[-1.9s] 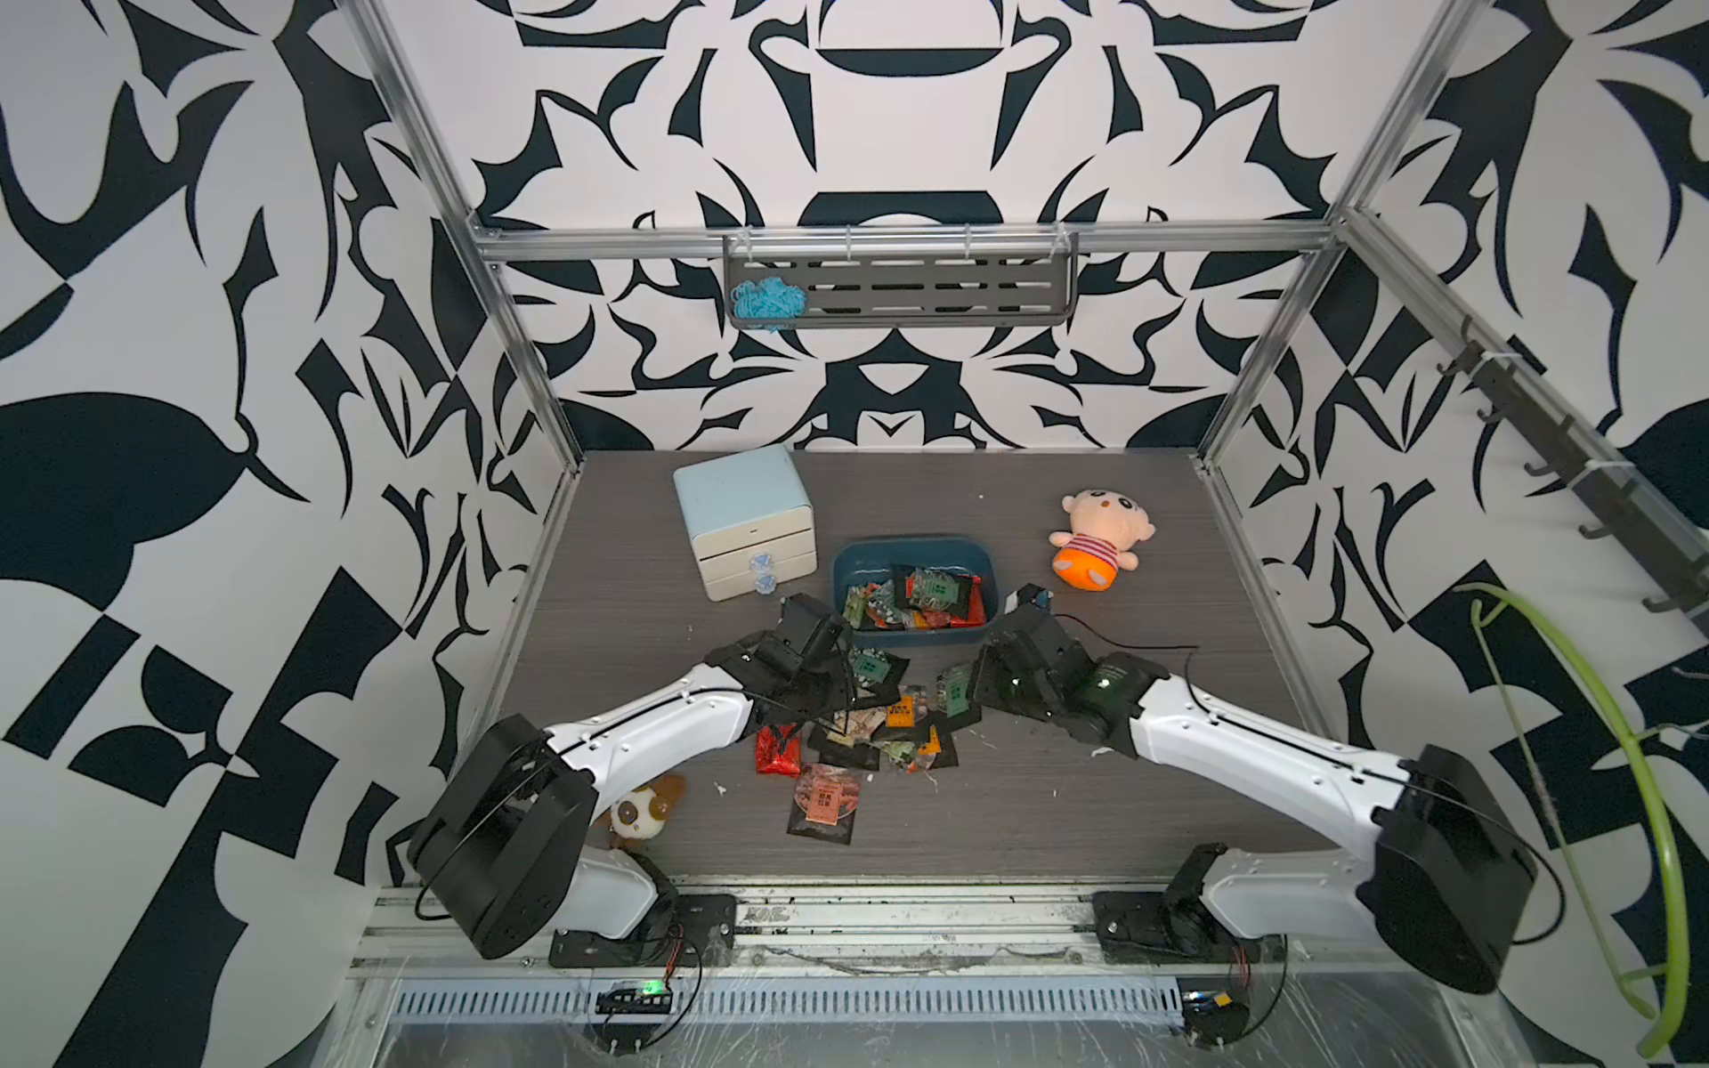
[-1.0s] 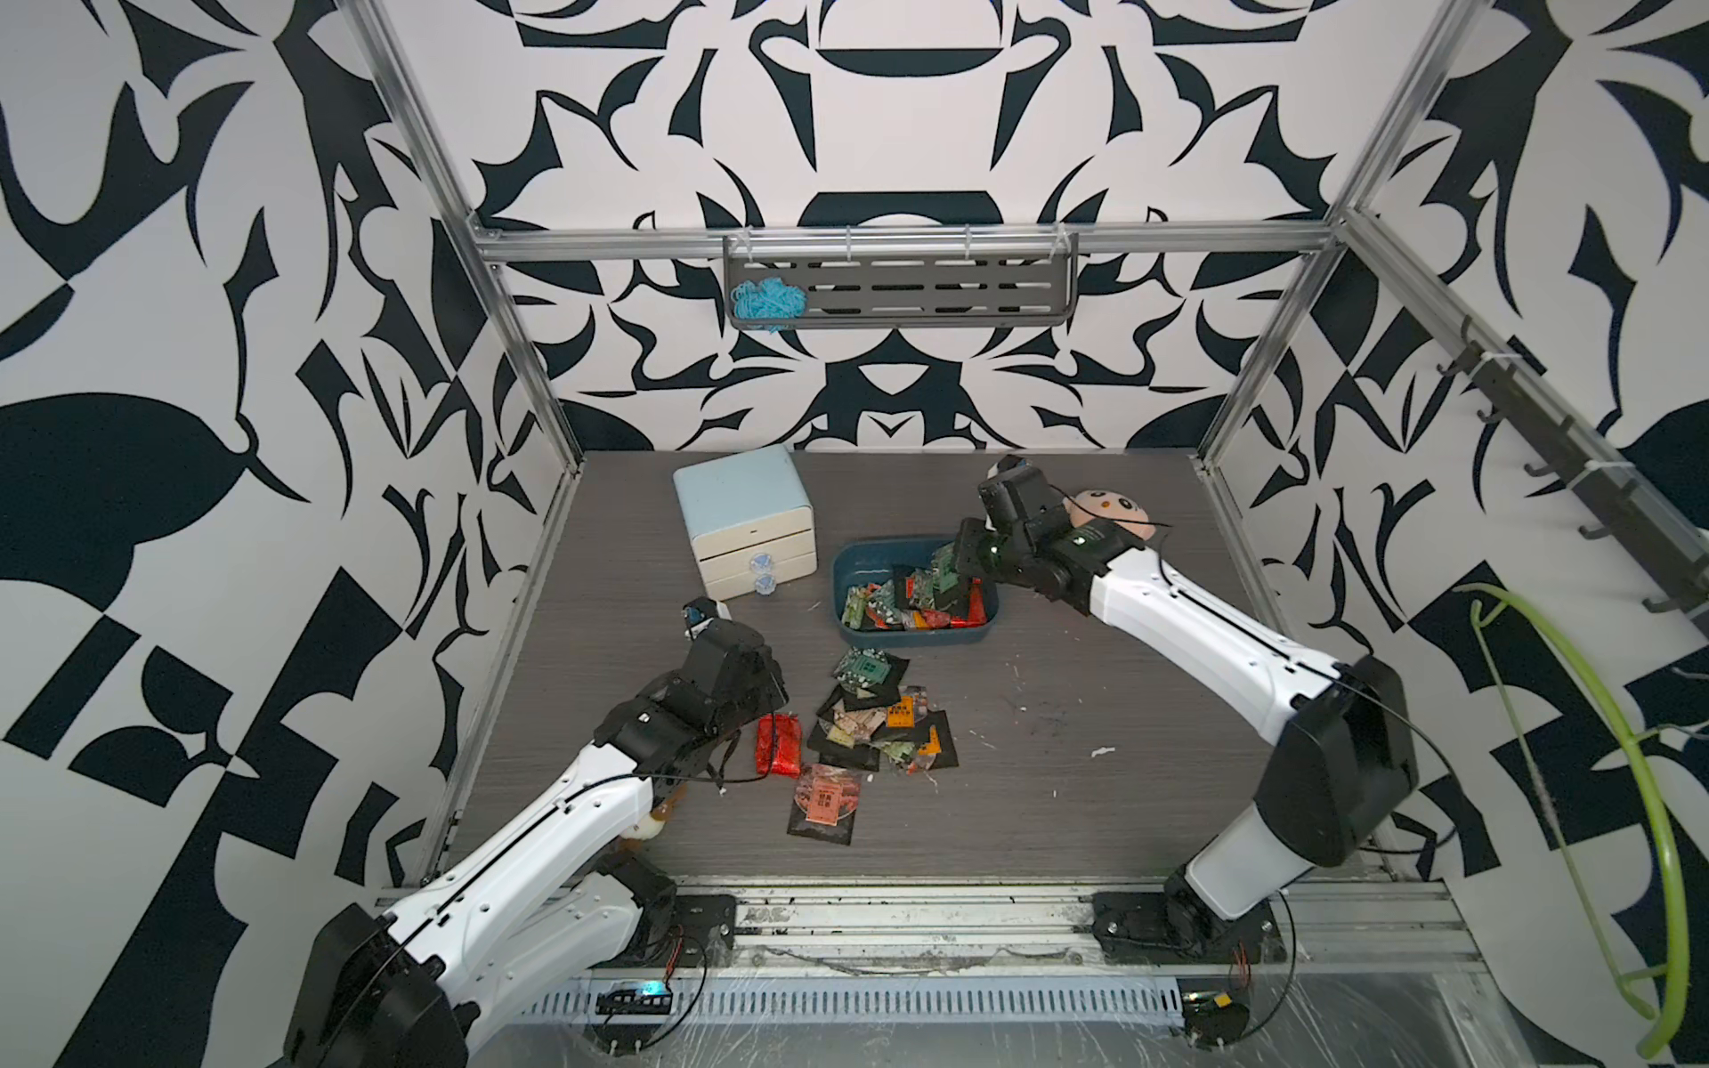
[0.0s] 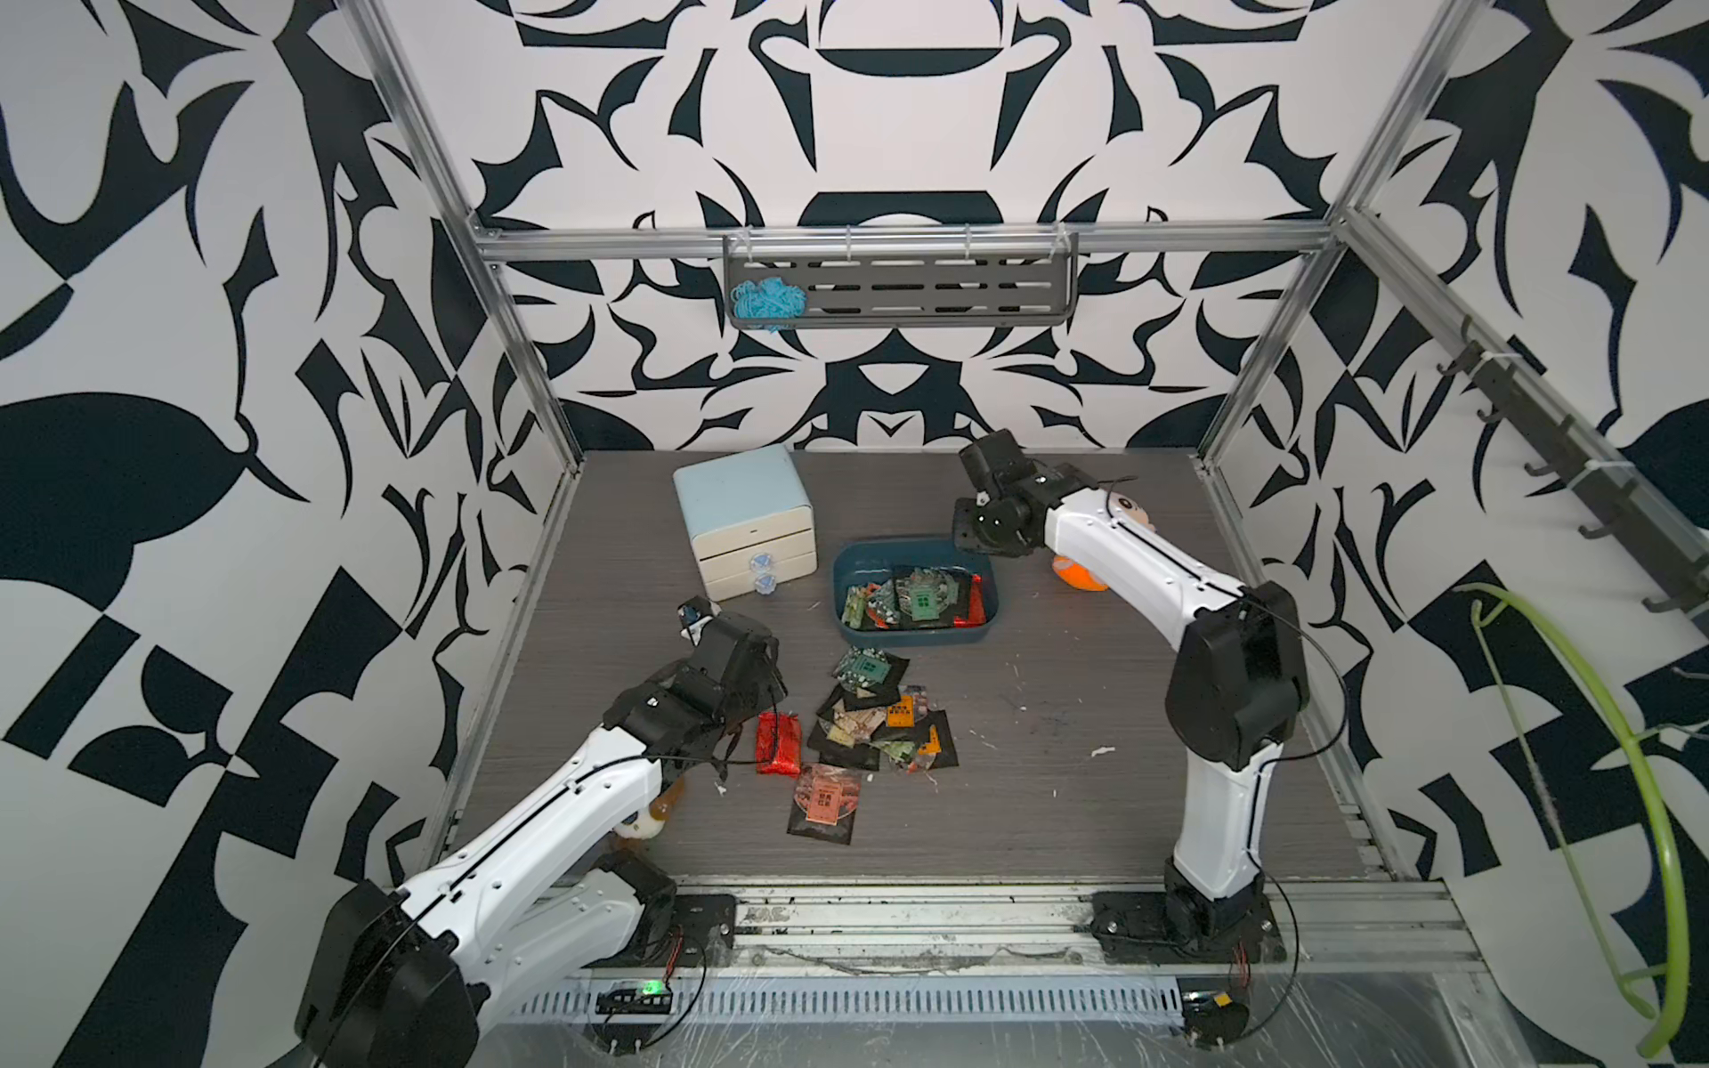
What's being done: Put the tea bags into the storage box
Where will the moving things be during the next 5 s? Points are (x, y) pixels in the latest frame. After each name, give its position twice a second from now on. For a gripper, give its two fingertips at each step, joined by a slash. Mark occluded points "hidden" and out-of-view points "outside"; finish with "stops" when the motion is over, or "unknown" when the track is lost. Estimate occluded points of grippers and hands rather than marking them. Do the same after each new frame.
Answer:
orange and black tea bag: (924, 742) (924, 742) (924, 742) (924, 742) (924, 742) (924, 744) (943, 741) (1005, 644) (956, 561) (922, 579) (921, 587)
robot's left gripper: (751, 679)/(772, 668) (803, 668)/(821, 659) (858, 709)/(870, 705) (896, 734)/(905, 732) (902, 742)/(909, 740) (902, 742)/(909, 740) (903, 738)/(909, 736) (859, 680)/(872, 676) (785, 682)/(800, 674) (766, 687)/(781, 678) (764, 685)/(782, 674)
robot's right gripper: (958, 526)/(982, 530) (1016, 574)/(1050, 582) (940, 730)/(967, 734) (943, 731)/(965, 734) (938, 737)/(960, 740) (932, 737)/(947, 739) (947, 738)/(947, 738) (1051, 651)/(1051, 651) (972, 526)/(972, 526) (940, 571)/(940, 571) (957, 552)/(975, 557)

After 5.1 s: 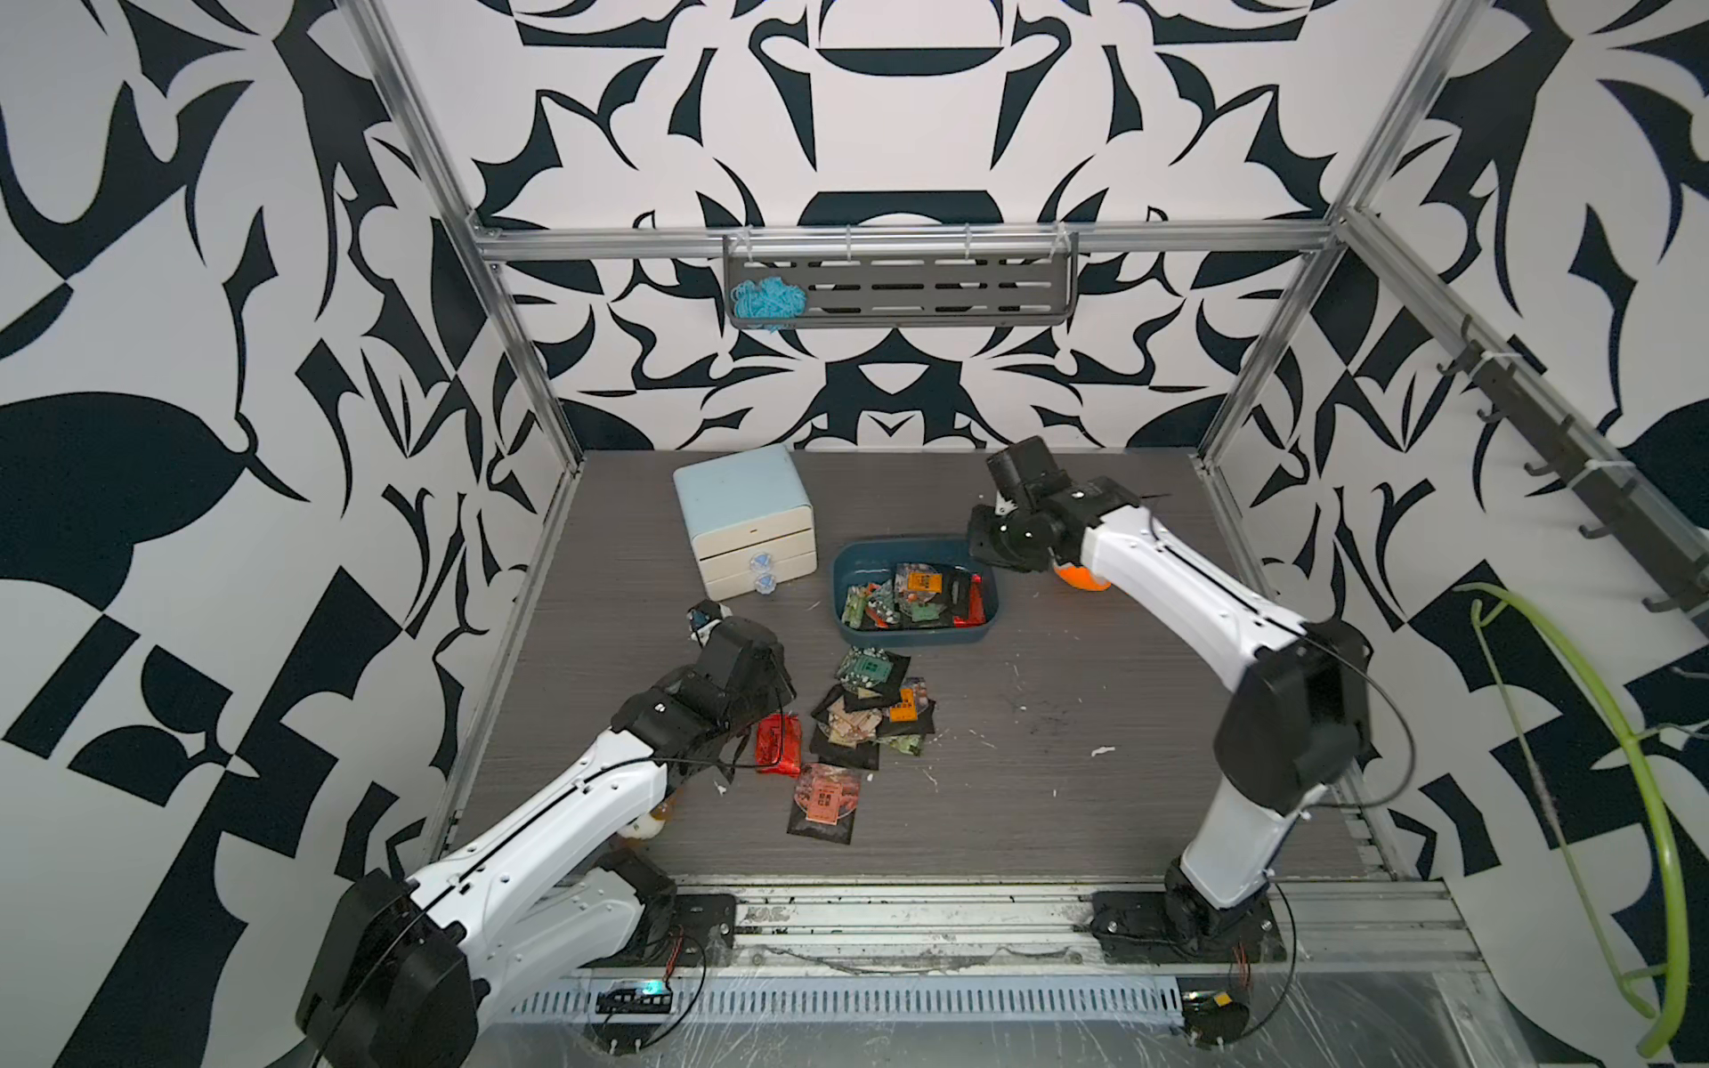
orange and black tea bag: (908, 713) (908, 713) (908, 713) (908, 713) (906, 711) (903, 710) (897, 708) (908, 708) (1009, 616) (999, 541) (923, 579)
robot's left gripper: (766, 680)/(784, 669) (808, 657)/(825, 648) (836, 679)/(853, 671) (855, 707)/(866, 702) (859, 718)/(869, 714) (864, 716)/(872, 713) (867, 718)/(874, 714) (861, 712)/(868, 709) (824, 693)/(831, 691) (806, 686)/(810, 684) (800, 690)/(807, 686)
robot's right gripper: (966, 538)/(986, 543) (1028, 603)/(1072, 619) (966, 721)/(1004, 731) (923, 719)/(946, 726) (915, 718)/(937, 725) (910, 718)/(925, 723) (902, 711)/(909, 714) (918, 718)/(918, 718) (1038, 657)/(1038, 657) (991, 536)/(991, 536) (933, 588)/(933, 588)

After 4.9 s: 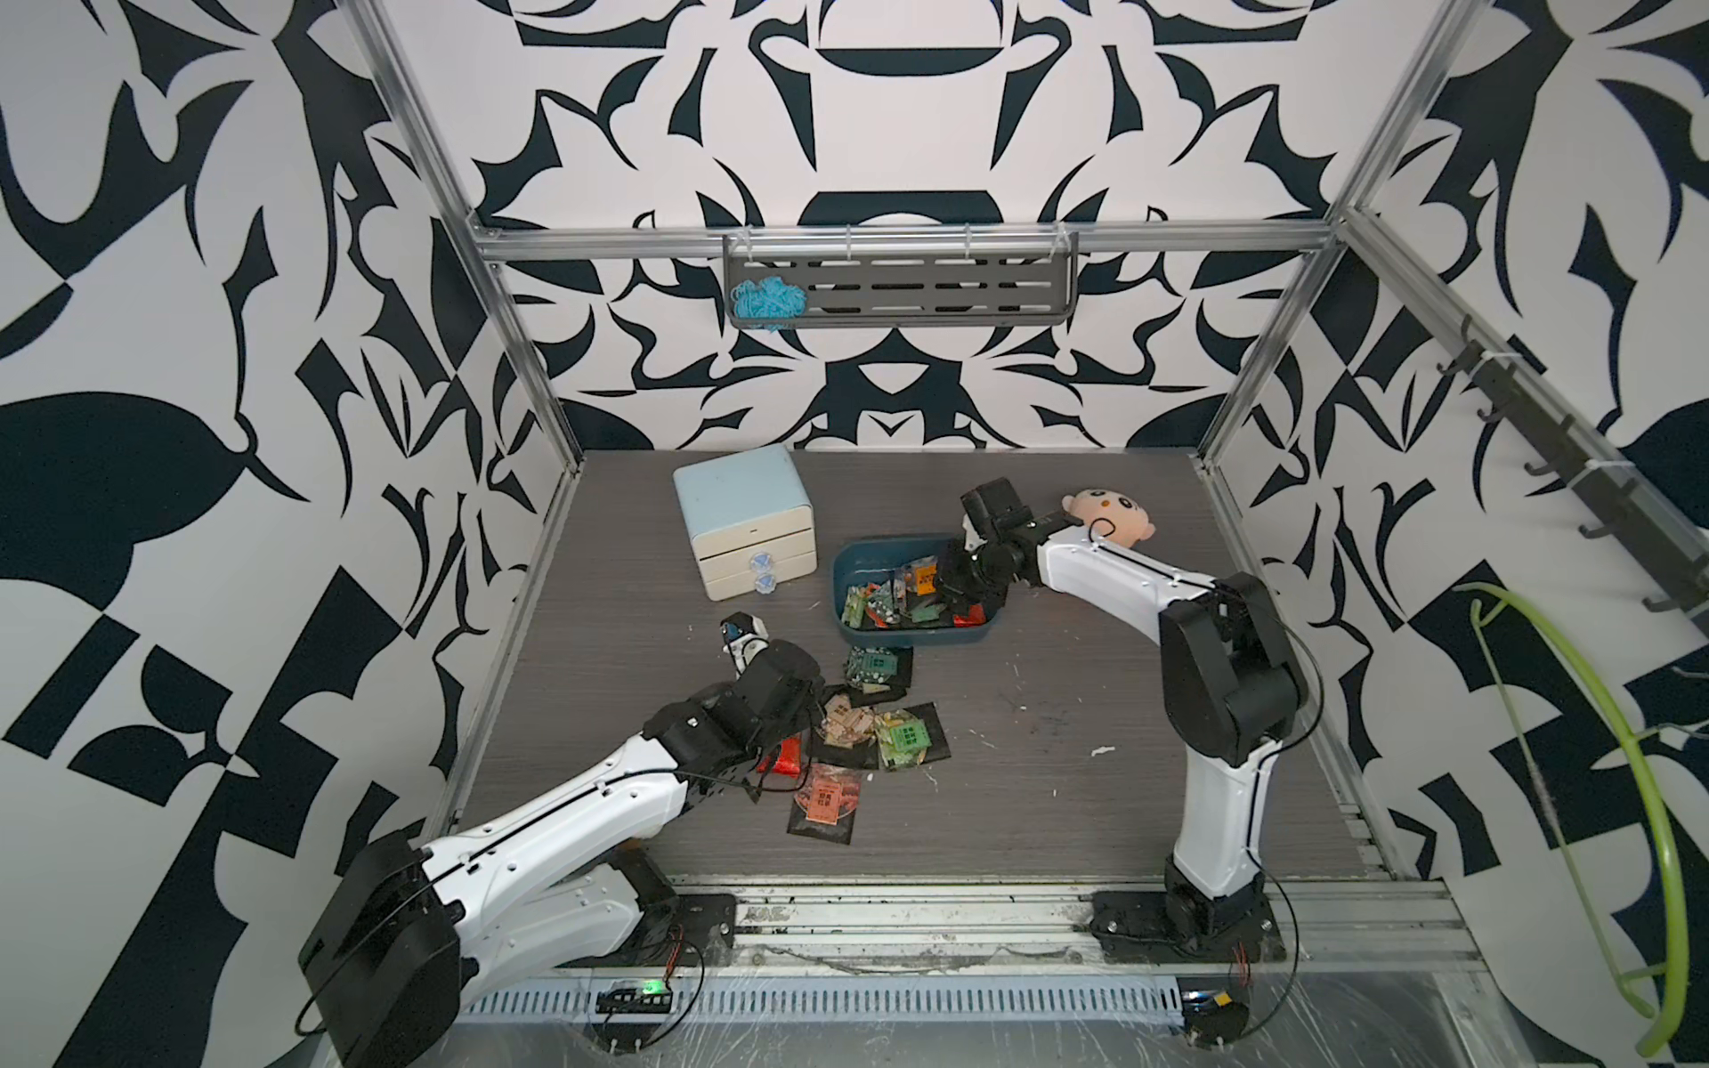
robot's left gripper: (800, 689)/(807, 686) (801, 693)/(808, 690) (806, 692)/(818, 687) (877, 725)/(883, 723) (888, 738)/(891, 736) (893, 747)/(895, 746) (898, 749)/(900, 749) stops
robot's right gripper: (933, 582)/(933, 582) (929, 582)/(938, 587) (982, 545)/(1009, 553) (968, 713)/(1004, 713) (933, 741)/(964, 741) (920, 740)/(951, 742) (919, 740)/(945, 743) (924, 740)/(932, 741) (941, 720)/(962, 721) (925, 727)/(943, 728) (931, 739)/(931, 739)

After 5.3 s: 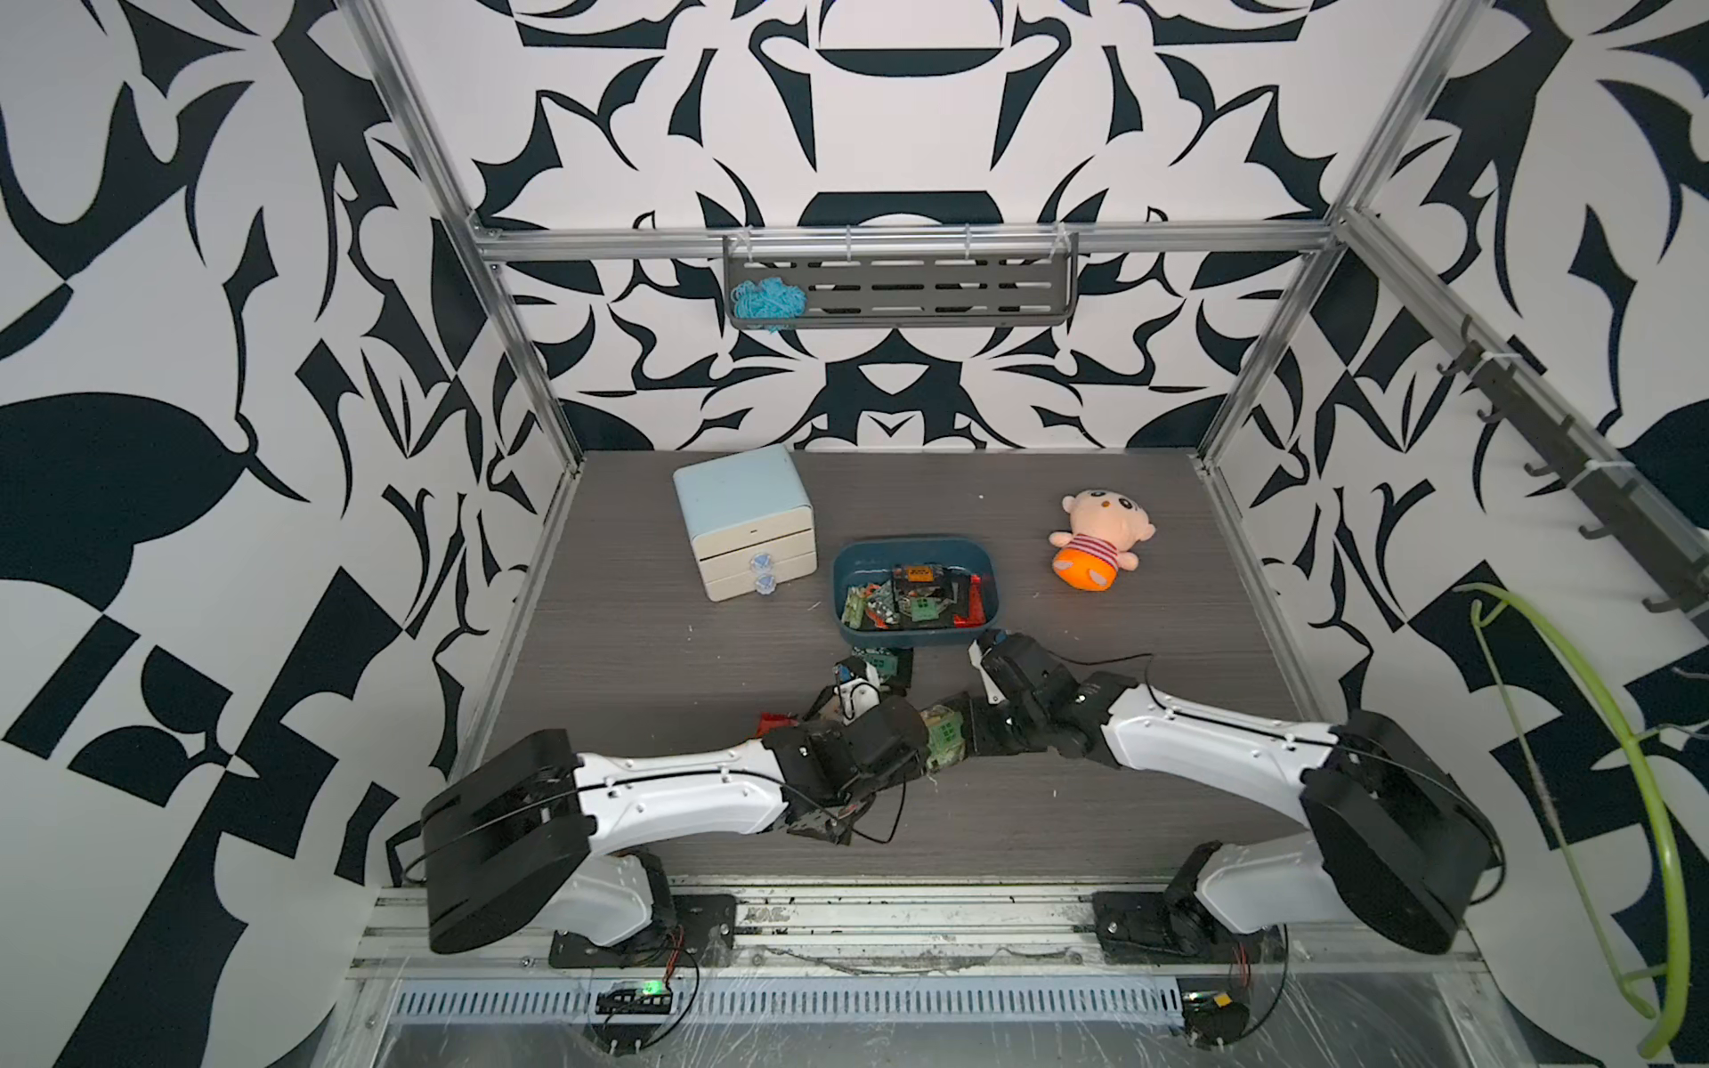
light green tea bag: (943, 734) (962, 634) (936, 594) (927, 590) stops
robot's left gripper: (908, 745)/(913, 743) (838, 733)/(896, 715) (798, 736)/(863, 715) (783, 729)/(847, 704) (794, 715)/(850, 693) (767, 724)/(811, 698) (746, 765)/(792, 741) (756, 775)/(788, 761) (759, 770)/(778, 764) (740, 719)/(754, 715) (844, 592)/(856, 591)
robot's right gripper: (961, 729)/(961, 729) (1005, 613)/(1005, 613) (945, 589)/(945, 589) (946, 581)/(957, 585) (975, 624)/(1002, 628) (914, 726)/(938, 716) (917, 708)/(940, 696) (934, 691)/(959, 680) (948, 681)/(974, 671) (964, 672)/(991, 664) (1030, 644)/(1057, 644)

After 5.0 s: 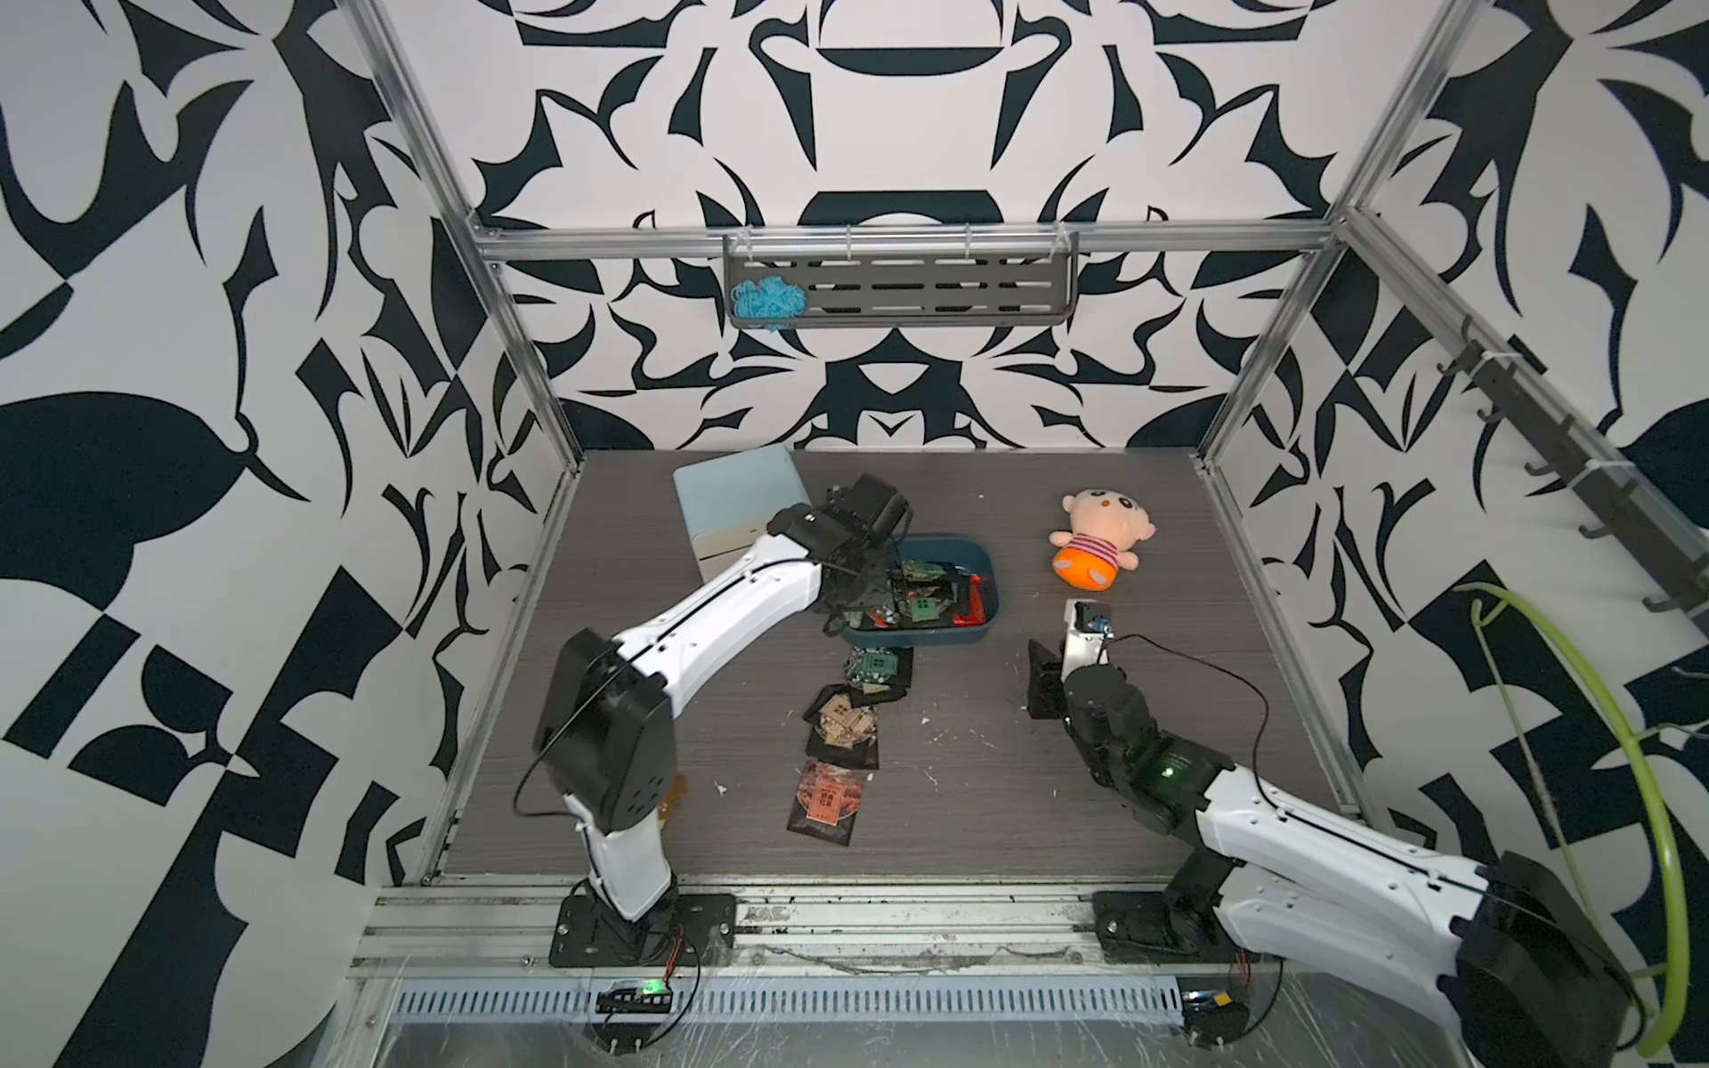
salmon pink and black tea bag: (828, 801) (828, 801) (828, 801) (828, 801) (828, 801) (828, 801) (827, 801) (825, 799) (826, 795) (827, 790) (828, 743)
robot's left gripper: (844, 592)/(855, 592) (855, 583)/(869, 582) (830, 593)/(864, 588) (765, 697)/(811, 681) (773, 778)/(809, 766) (765, 803)/(802, 790) (775, 814)/(808, 800) (797, 812)/(818, 801) (813, 803)/(827, 794) (816, 803)/(817, 803) (808, 733)/(808, 733)
robot's right gripper: (1030, 644)/(1057, 644) (1036, 652)/(1063, 652) (1016, 664)/(1042, 662) (925, 715)/(944, 705) (879, 781)/(887, 771) (846, 790)/(849, 787) (842, 787)/(843, 786) (842, 786)/(843, 785) (837, 786)/(837, 786) (866, 787)/(873, 780) (952, 703)/(993, 690)

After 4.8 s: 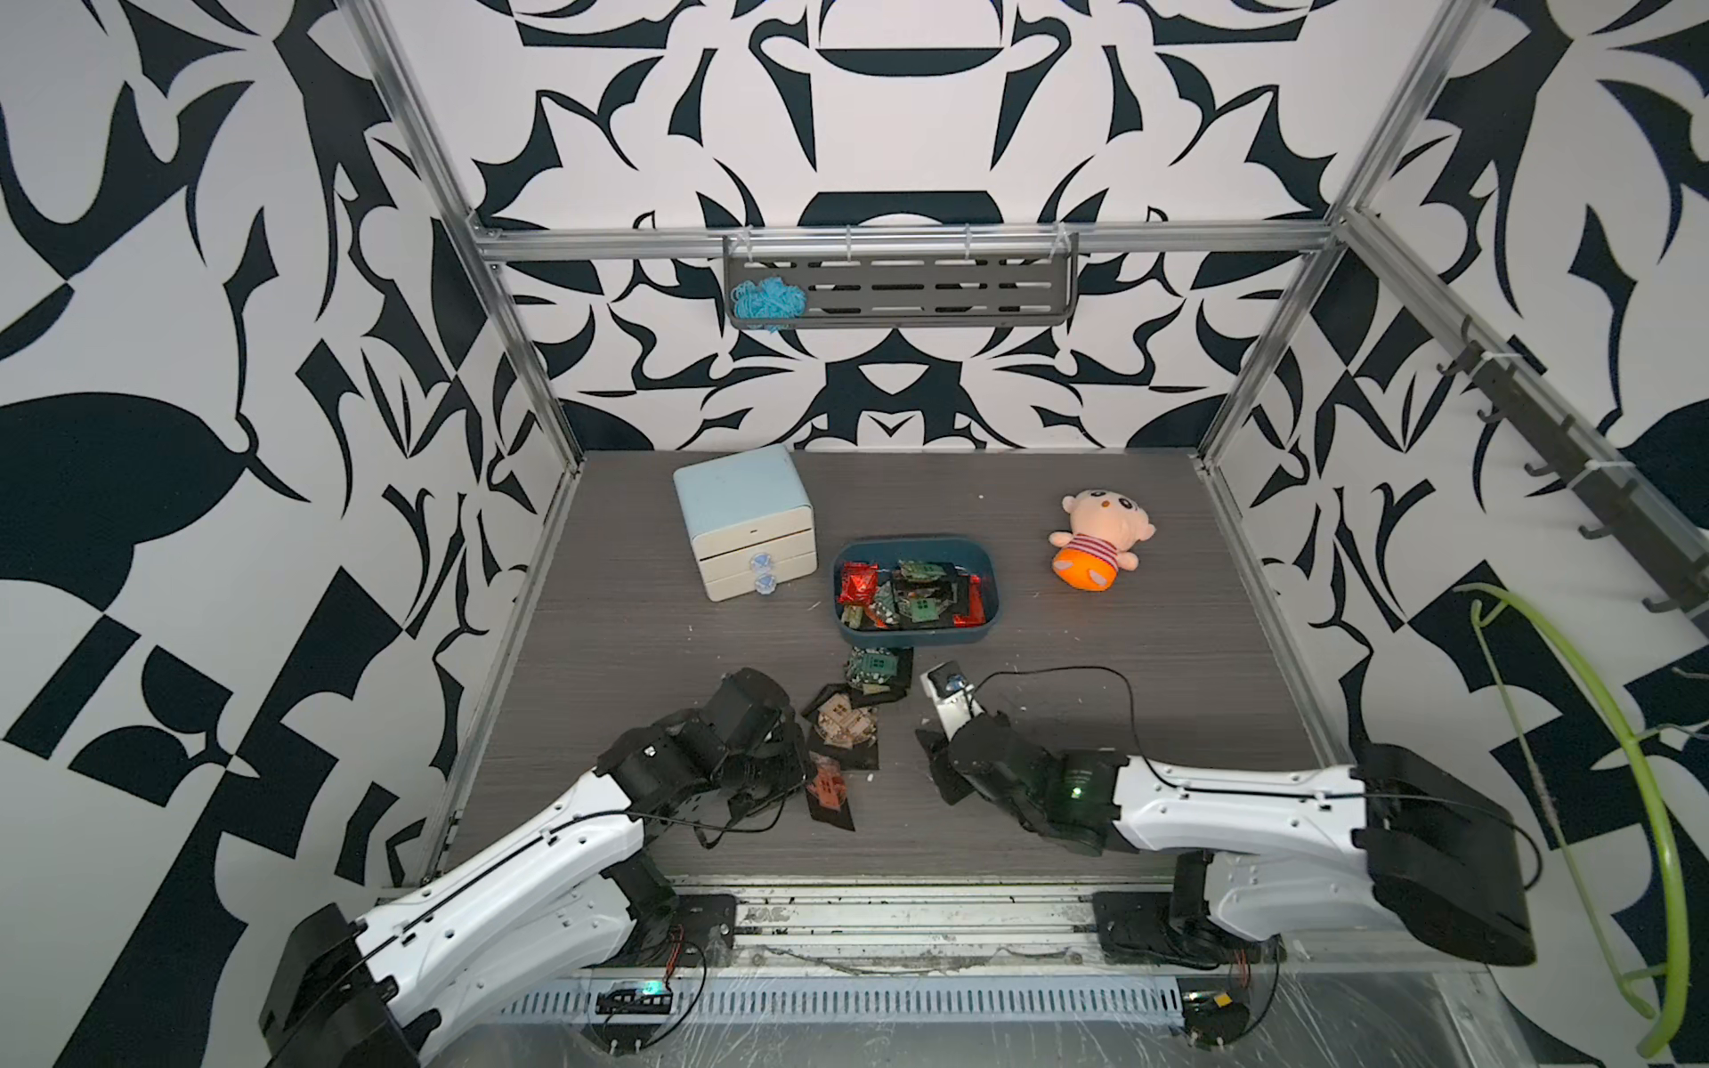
salmon pink and black tea bag: (828, 788) (851, 659) (904, 568) (930, 583) (932, 601) stops
robot's left gripper: (812, 773)/(813, 772) (836, 641)/(837, 641) (913, 535)/(914, 535) (920, 567)/(921, 567) (877, 598)/(911, 584) (822, 642)/(858, 628) (792, 710)/(825, 696) (794, 720)/(823, 707) (799, 710)/(823, 698) (810, 707)/(827, 699) (824, 700)/(835, 694)
robot's right gripper: (916, 734)/(941, 720) (976, 687)/(1033, 679) (999, 675)/(1054, 676) (979, 693)/(1032, 687) (983, 702)/(1036, 698) (948, 704)/(983, 713) (879, 712)/(897, 715) (858, 713)/(871, 715) stops

